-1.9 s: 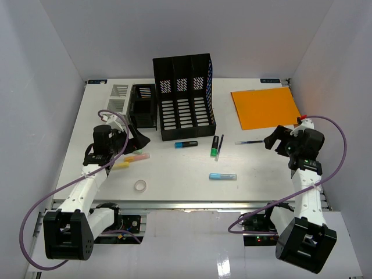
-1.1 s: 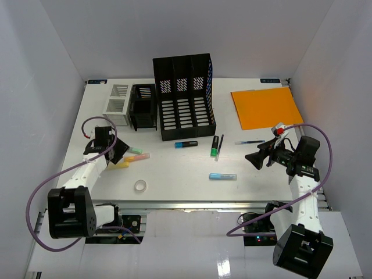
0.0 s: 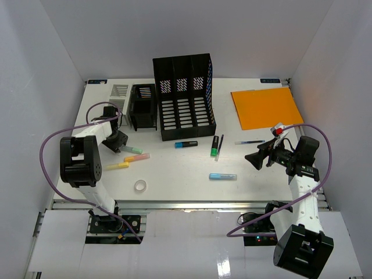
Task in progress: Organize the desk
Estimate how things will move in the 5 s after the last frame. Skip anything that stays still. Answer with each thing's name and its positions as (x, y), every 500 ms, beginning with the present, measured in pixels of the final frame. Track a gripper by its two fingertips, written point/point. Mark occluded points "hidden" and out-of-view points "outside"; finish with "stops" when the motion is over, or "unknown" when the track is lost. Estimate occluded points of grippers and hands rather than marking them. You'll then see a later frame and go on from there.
pastel green highlighter: (131, 149) (128, 145) (119, 116) (114, 93) hidden hidden hidden hidden hidden hidden hidden
robot's left gripper: (118, 152)/(124, 145) (119, 146)/(121, 142) (97, 107)/(101, 103) (102, 78)/(108, 76) (111, 70)/(116, 70) (116, 74)/(124, 74) (113, 78)/(127, 77) (131, 109)/(145, 106) (133, 146)/(142, 140) (139, 158)/(149, 150) (160, 166)/(165, 159)
robot's right gripper: (245, 155)/(257, 146) (246, 155)/(258, 146) (245, 155)/(257, 146) (245, 156)/(257, 146) (245, 156)/(257, 147) (245, 156)/(257, 147) (245, 156)/(257, 147) (231, 165)/(238, 151) (202, 169)/(204, 152) (223, 187)/(222, 168) (230, 190)/(227, 171)

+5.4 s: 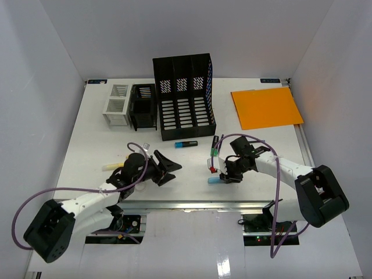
pastel blue highlighter: (221, 180) (220, 171) (218, 166) (217, 165) (199, 150) hidden hidden hidden hidden hidden (124, 95)
robot's left gripper: (175, 176)/(181, 167) (196, 173)/(203, 163) (212, 166)/(216, 159) (217, 163)/(219, 160) (193, 143)/(197, 142) (125, 86)/(130, 83) (111, 80)/(114, 78) (113, 83)/(117, 81) (111, 93)/(126, 86) (125, 150)/(130, 145) (130, 165)/(138, 157)
robot's right gripper: (226, 182)/(225, 177) (221, 171)/(222, 167) (220, 169)/(221, 165) (220, 169)/(221, 165) (225, 169)/(228, 155) (228, 167)/(231, 152) (230, 165)/(233, 150) (230, 165)/(234, 150) (231, 165)/(235, 150) stops

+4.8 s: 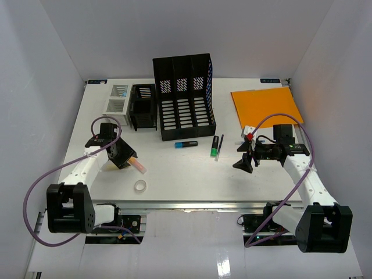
orange highlighter: (137, 164) (137, 164) (137, 164) (137, 154) (134, 137) hidden hidden hidden hidden (115, 95) (115, 95)
robot's left gripper: (129, 164)/(136, 157) (131, 165)/(139, 157) (132, 161)/(140, 156) (133, 159)/(138, 156) (129, 130)/(134, 129) (119, 75)/(124, 74) (109, 68)/(114, 67) (111, 73)/(119, 72) (105, 91)/(118, 85) (109, 163)/(114, 150) (117, 173)/(121, 161)

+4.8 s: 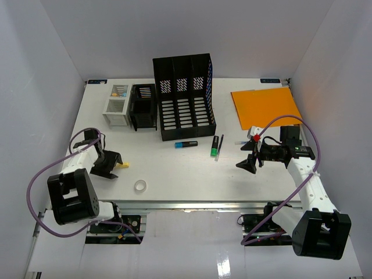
yellow highlighter: (116, 166) (116, 166) (115, 164) (115, 148) (119, 109) (120, 81) (117, 86) hidden hidden hidden (119, 95)
robot's left gripper: (116, 177)/(121, 164) (115, 172)/(120, 159) (109, 168)/(110, 164) (106, 142)/(108, 138) (119, 73)/(123, 73) (116, 68)/(121, 68) (110, 72)/(115, 72) (112, 79)/(117, 79) (104, 77)/(121, 75) (118, 102)/(132, 99) (136, 141)/(146, 140)
robot's right gripper: (236, 164)/(240, 149) (236, 165)/(240, 149) (236, 165)/(240, 149) (236, 165)/(241, 149) (236, 165)/(241, 150) (236, 165)/(240, 150) (236, 165)/(240, 150) (236, 165)/(240, 151) (237, 165)/(242, 150) (240, 157)/(249, 146) (248, 156)/(250, 140)

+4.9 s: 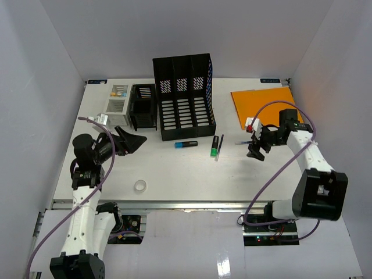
thin blue pen: (250, 142) (250, 142) (250, 142) (251, 144) (246, 149) (230, 157) (223, 156) (219, 155) (193, 145) (125, 109) (118, 99)
robot's left gripper: (135, 139)/(145, 137) (140, 153)/(148, 149) (142, 157)/(149, 152) (148, 165)/(153, 158) (170, 171)/(176, 164) (204, 150)/(213, 145) (213, 146)/(219, 142) (217, 144)/(218, 143) (194, 136)/(196, 136) (114, 97)/(116, 95) (107, 87)/(109, 86)
robot's right gripper: (247, 155)/(251, 138) (250, 146)/(250, 133) (251, 148)/(250, 141) (251, 145)/(251, 143) (251, 149)/(251, 148) (228, 159)/(228, 158) (221, 156)/(221, 155) (217, 153)/(218, 152) (218, 160)/(219, 147) (227, 166)/(228, 152) (228, 167)/(228, 152)

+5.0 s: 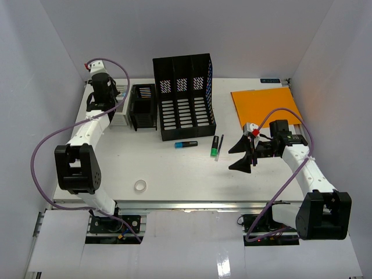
thin purple pen: (220, 148) (220, 148) (220, 148) (220, 148) (220, 148) (227, 148) (228, 150) (224, 156) (223, 159) stops
robot's left gripper: (107, 87)/(109, 86) (107, 93)/(120, 89) (113, 98)/(130, 94) (133, 140)/(145, 137) (140, 146)/(149, 142) (146, 150)/(153, 146) (177, 161)/(183, 160) (206, 151)/(211, 150) (212, 151)/(215, 150) stops
robot's right gripper: (228, 167)/(228, 152) (228, 166)/(230, 152) (219, 144)/(229, 137) (222, 141)/(230, 139) (220, 140)/(226, 140) (225, 139)/(226, 139) (225, 139)/(226, 139) (213, 150)/(213, 149) (213, 152)/(213, 151) stops

